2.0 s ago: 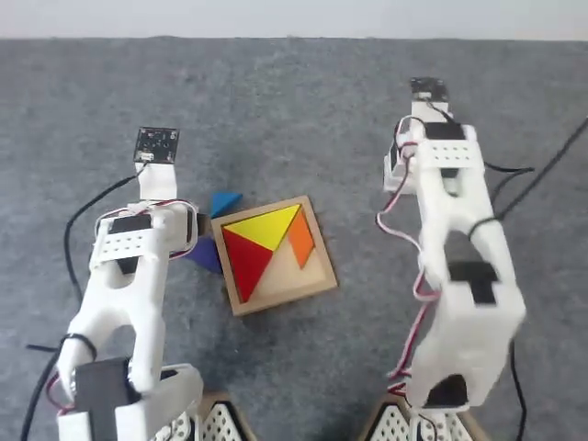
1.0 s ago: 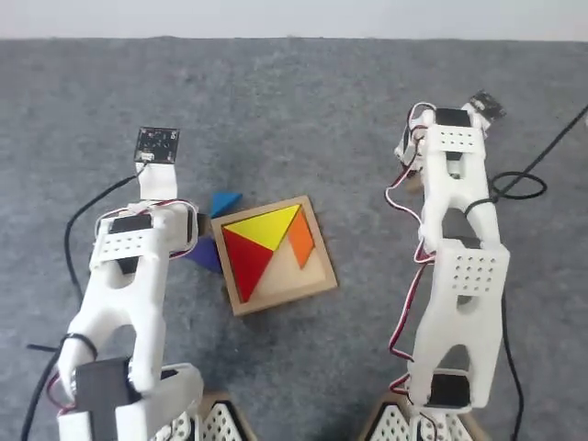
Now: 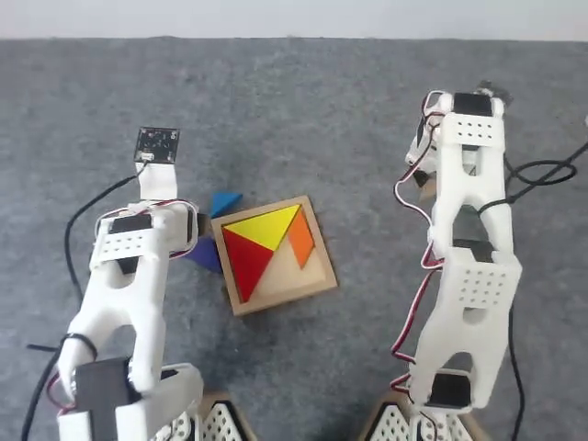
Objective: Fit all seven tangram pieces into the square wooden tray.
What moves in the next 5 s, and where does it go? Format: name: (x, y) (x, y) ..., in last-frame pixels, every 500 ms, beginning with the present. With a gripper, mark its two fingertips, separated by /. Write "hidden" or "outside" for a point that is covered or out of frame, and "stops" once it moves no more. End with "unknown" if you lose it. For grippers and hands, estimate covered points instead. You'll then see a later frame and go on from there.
small tan triangle: (433, 190) (435, 186) (435, 183) (436, 182) (421, 192) (375, 209) hidden hidden hidden (285, 255) (285, 255)
right gripper: (423, 182)/(443, 194) (427, 177)/(445, 191) (433, 172)/(446, 189) (438, 170)/(448, 189) (418, 180)/(432, 194) (364, 204)/(384, 204) (302, 235)/(321, 226) (280, 253)/(298, 240) (274, 259)/(293, 246) (272, 261)/(294, 247) (381, 219)/(407, 211)

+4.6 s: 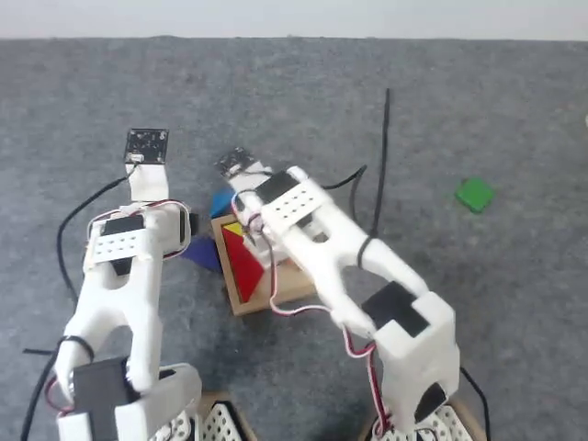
green square: (474, 195) hidden hidden hidden hidden (363, 201) (289, 227) hidden hidden (287, 274) (281, 271)
left gripper: (198, 225)/(163, 230) (198, 225)/(163, 230) (198, 225)/(163, 230) (198, 225)/(163, 230) (175, 221)/(140, 228) (143, 217)/(109, 228) (110, 220)/(78, 234) stops
right gripper: (272, 261)/(294, 247) (408, 209)/(435, 202) (451, 221)/(481, 199) (457, 211)/(485, 190) (415, 205)/(441, 187) (352, 207)/(377, 191) (278, 243)/(303, 227) (278, 280)/(302, 262) (275, 280)/(299, 261) (272, 280)/(296, 260) (276, 268)/(298, 250)

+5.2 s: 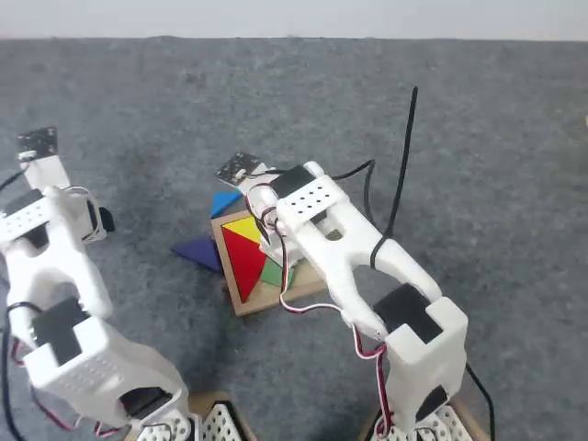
green square: (277, 269) (277, 269) (276, 273) (275, 274) stops
left gripper: (113, 222)/(81, 236) (113, 222)/(81, 236) (114, 222)/(82, 236) (116, 222)/(83, 236) (118, 222)/(84, 236) (118, 222)/(84, 236) (118, 222)/(84, 236) (132, 206)/(98, 216) (204, 203)/(173, 195) (242, 209)/(215, 190) (234, 212)/(211, 191)
right gripper: (279, 259)/(300, 243) (290, 243)/(310, 229) (275, 260)/(294, 245) (276, 261)/(294, 246) (282, 256)/(300, 243) (274, 265)/(291, 250) (285, 250)/(303, 237) (330, 252)/(351, 240) (386, 278)/(409, 271) (405, 291)/(428, 285) (405, 290)/(428, 285)

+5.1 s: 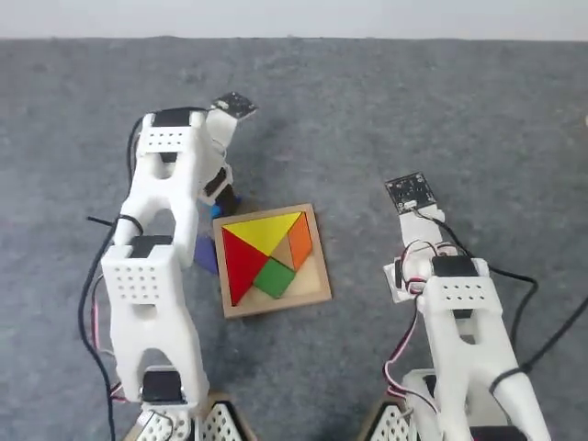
small blue triangle: (222, 204) (219, 202) (214, 195) (216, 207) (229, 247) (242, 286) (250, 298) (252, 297) (254, 297) (254, 297) (259, 295)
left gripper: (232, 212)/(210, 191) (228, 210)/(211, 192) (224, 200)/(208, 185) (226, 211)/(211, 197) (238, 252)/(226, 236) (250, 292)/(240, 275) (257, 302)/(247, 285) (244, 290)/(231, 271) (218, 273)/(202, 254) (198, 264)/(179, 245) (214, 282)/(195, 260)

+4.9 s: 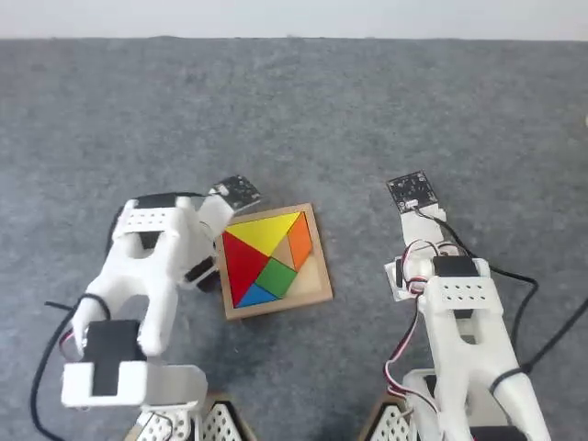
square wooden tray: (273, 262) (289, 254) (289, 254) (289, 254) (290, 253) (293, 253) stops
large red triangle: (242, 264) (259, 256) (259, 256) (259, 256) (260, 256) (263, 253) (263, 253) (263, 252) stops
large yellow triangle: (265, 231) (280, 224) (280, 224) (280, 224) (281, 224) (286, 222) (286, 222) (286, 222) (290, 222) stops
orange parallelogram: (300, 241) (316, 232) (316, 232) (316, 232) (317, 233) (321, 234) (321, 234) (321, 234) (324, 235) stops
small tan triangle: (284, 253) (300, 244) (300, 244) (300, 244) (301, 244) (304, 244) stops
green square: (275, 278) (294, 269) stops
small blue triangle: (254, 297) (275, 289) (275, 289) (275, 289) (275, 288) (275, 286) stops
dark purple triangle: hidden hidden hidden (210, 243) (211, 242) (208, 234) (209, 231) (211, 228) (221, 213) (228, 200) (227, 199)
left gripper: (209, 289)/(190, 266) (234, 255)/(216, 236) (218, 255)/(206, 231) (203, 259)/(198, 228) (208, 256)/(201, 227) (207, 233)/(200, 213) (214, 232)/(204, 208) (219, 247)/(205, 219) (209, 232)/(200, 211) (221, 219)/(207, 191) (232, 218)/(224, 188)

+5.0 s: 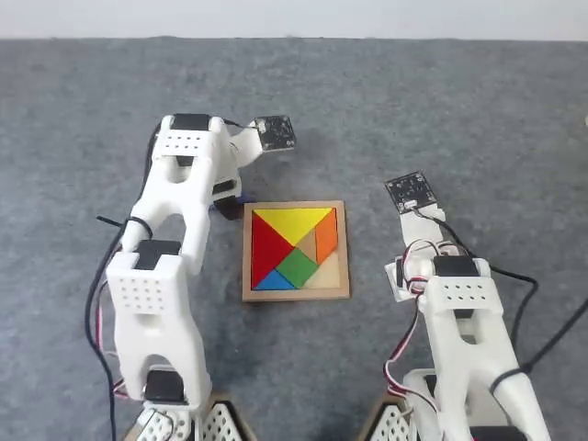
dark purple triangle: (227, 199) (227, 198) hidden (185, 194) (183, 197) (176, 197) (137, 192) (136, 196) stops
left gripper: (232, 218)/(224, 188) (228, 213)/(225, 186) (221, 204)/(215, 180) (203, 186)/(184, 167) (200, 211)/(178, 186) (192, 204)/(172, 186) (143, 167)/(122, 152) (134, 187)/(109, 171) (129, 204)/(102, 187) (144, 210)/(117, 189) (152, 215)/(127, 192)
right gripper: (405, 289)/(428, 283) (405, 289)/(428, 283) (405, 289)/(428, 283) (406, 288)/(429, 283) (411, 288)/(434, 282) (411, 288)/(434, 282) (411, 288)/(434, 282) (410, 289)/(433, 284) (411, 292)/(433, 287) (413, 300)/(436, 294) (413, 300)/(436, 294)

